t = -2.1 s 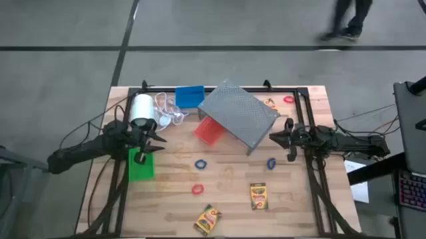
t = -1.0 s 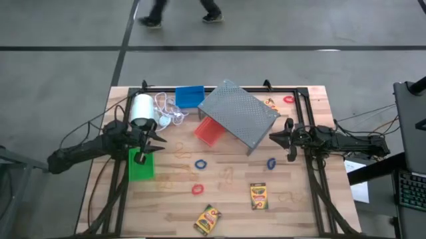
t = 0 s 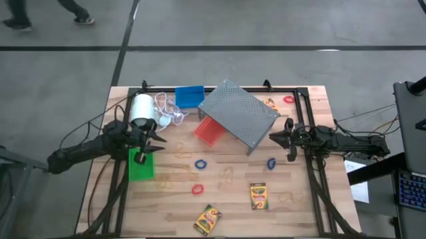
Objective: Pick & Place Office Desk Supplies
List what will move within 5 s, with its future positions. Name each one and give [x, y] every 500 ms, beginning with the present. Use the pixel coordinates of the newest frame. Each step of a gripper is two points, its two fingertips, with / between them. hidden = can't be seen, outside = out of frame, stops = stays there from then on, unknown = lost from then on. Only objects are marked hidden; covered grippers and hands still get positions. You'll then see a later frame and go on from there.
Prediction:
robot's right gripper: [269, 137]/[269, 136] [271, 141]/[271, 139] [277, 132]/[277, 131] [275, 131]/[276, 129] [288, 128]/[288, 128] [286, 130]/[286, 130] [288, 130]/[288, 130] [288, 134]/[288, 134] [292, 138]/[292, 138] [286, 139]/[286, 139] [287, 143]/[287, 143]

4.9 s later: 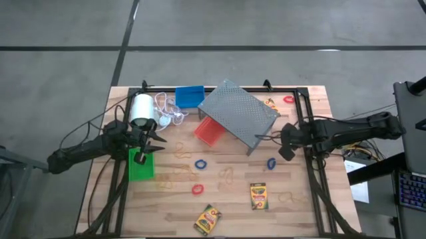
robot's right gripper: [287, 143]/[287, 143] [288, 140]/[288, 140] [283, 139]/[287, 137] [282, 140]/[286, 138] [281, 141]/[286, 139] [281, 141]/[283, 140] [281, 141]/[281, 141] [280, 141]/[280, 141] [275, 151]/[275, 151] [265, 158]/[265, 158] [246, 151]/[246, 151]

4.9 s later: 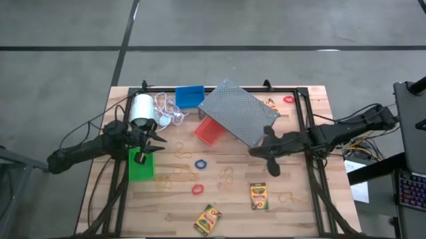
robot's right gripper: [249, 154]/[249, 154] [230, 134]/[230, 134] [211, 131]/[211, 131] [206, 130]/[206, 130] [206, 129]/[206, 129] [207, 128]/[207, 128] [207, 129]/[208, 128] [204, 132]/[204, 130] [212, 140]/[212, 136] [223, 146]/[223, 142] [234, 163]/[233, 160]

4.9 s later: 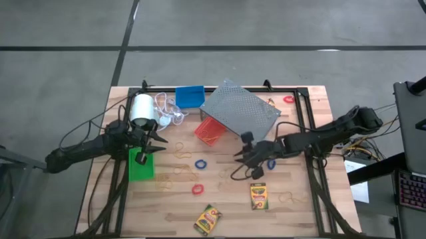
tan rubber band: [226, 177] [226, 177] [226, 177] [226, 177] [226, 177] [226, 177] [226, 177] [226, 177] [226, 175] [226, 172] [226, 167]
robot's right gripper: [234, 160]/[233, 157] [232, 170]/[230, 166] [243, 182]/[242, 179] [247, 180]/[245, 174] [233, 183]/[232, 177] [230, 187]/[228, 181] [230, 187]/[228, 181] [230, 186]/[229, 183] [230, 184]/[230, 184] [229, 180]/[229, 180] [227, 166]/[227, 166]

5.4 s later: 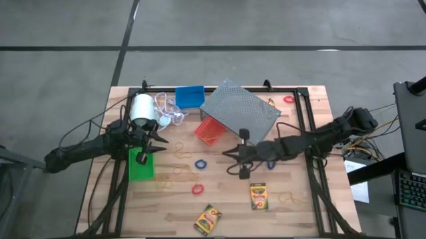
tan rubber band: [223, 155] [220, 148] [216, 139] [212, 131] hidden hidden hidden hidden hidden hidden [211, 131]
robot's right gripper: [222, 153]/[222, 153] [218, 145]/[218, 145] [216, 131]/[216, 131] [213, 124]/[213, 124] [208, 125]/[208, 125] [207, 127]/[207, 127] [210, 128]/[210, 128] [211, 130]/[211, 128] [210, 129]/[210, 127] [203, 134]/[203, 131] [223, 148]/[223, 145]

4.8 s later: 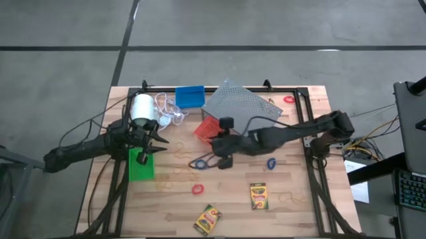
tan rubber band: [291, 198] [291, 198] [291, 198] [291, 198] [291, 198] [291, 198] [291, 198] [291, 198] [291, 198] [292, 196] [292, 189]
robot's right gripper: [210, 142]/[210, 139] [254, 154]/[254, 152] [275, 172]/[277, 170] [293, 204]/[294, 201] [292, 208]/[293, 205] [292, 206]/[293, 203] [292, 200]/[293, 198] [292, 200]/[292, 199] [292, 201]/[292, 201] [293, 198]/[293, 198] [289, 184]/[289, 184]

